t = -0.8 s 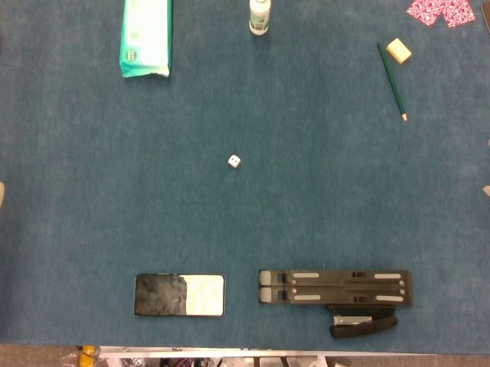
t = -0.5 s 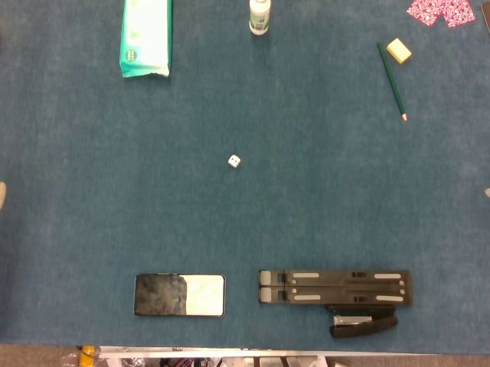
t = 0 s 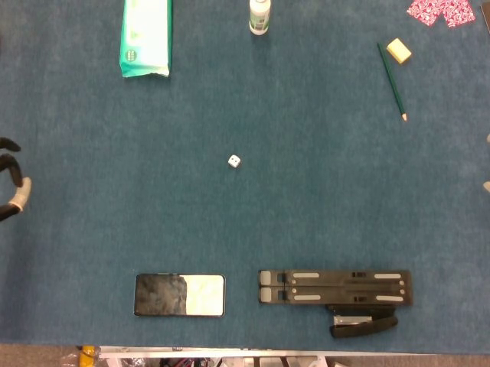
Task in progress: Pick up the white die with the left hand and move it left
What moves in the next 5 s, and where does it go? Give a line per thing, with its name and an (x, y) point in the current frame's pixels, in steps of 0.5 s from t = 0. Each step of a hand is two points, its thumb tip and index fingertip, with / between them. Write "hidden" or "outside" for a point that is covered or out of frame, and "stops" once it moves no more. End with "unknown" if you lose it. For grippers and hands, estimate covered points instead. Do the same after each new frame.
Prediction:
left robot hand: (28, 180)/(19, 184) (103, 186)/(102, 171) (155, 188)/(158, 170) (200, 190)/(207, 169) (219, 191)/(230, 164) (222, 184)/(233, 158) (226, 178)/(235, 155) (232, 176)/(241, 152) (243, 177)/(253, 155) (246, 178)/(260, 156) (243, 176)/(258, 155)
right robot hand: (485, 184)/(488, 138) (486, 169)/(488, 122) outside outside outside outside outside outside outside outside outside

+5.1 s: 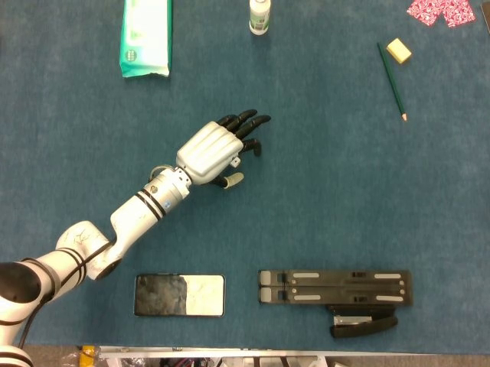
white die: (234, 161) (234, 159) (233, 158) (232, 159) (232, 159) (228, 152) (192, 139) (152, 119) (151, 122) (112, 152) (82, 161)
left robot hand: (242, 175)/(257, 155) (236, 170)/(250, 151) (233, 167)/(244, 152) (232, 168)/(237, 155) (231, 167)/(236, 155) (227, 160)/(232, 149) (193, 148)/(196, 135) (155, 128)/(156, 114) (132, 128)/(132, 99) (111, 147)/(113, 112) (62, 162)/(64, 132)

